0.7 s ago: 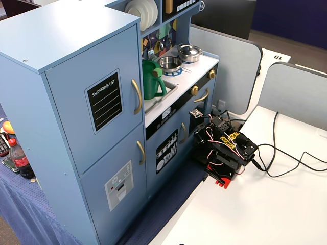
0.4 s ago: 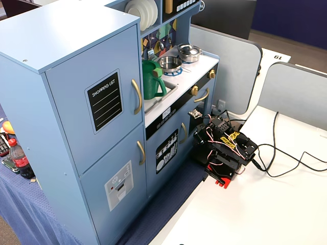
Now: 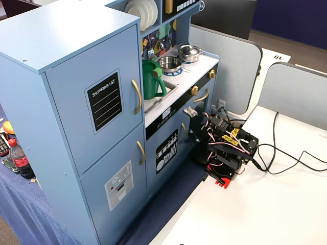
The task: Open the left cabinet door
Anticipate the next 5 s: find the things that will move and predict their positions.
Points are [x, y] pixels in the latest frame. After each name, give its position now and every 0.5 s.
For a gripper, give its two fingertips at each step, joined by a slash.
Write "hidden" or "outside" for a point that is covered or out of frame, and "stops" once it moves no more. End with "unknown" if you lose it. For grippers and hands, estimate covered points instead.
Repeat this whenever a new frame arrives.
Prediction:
blue cabinet door with shopping list: [103, 99] [103, 99] [103, 99] [103, 99] [110, 103] [113, 105] [113, 106] [120, 120] [122, 126] stops
gripper: [190, 142]/[190, 142] [165, 102]/[164, 105] [154, 92]/[153, 98] [141, 98]/[141, 104] [139, 108]/[140, 114] [164, 97]/[165, 102] [152, 95]/[151, 98] [148, 125]/[150, 130] [166, 118]/[164, 119] [189, 144]/[188, 145] [196, 147]/[195, 147]

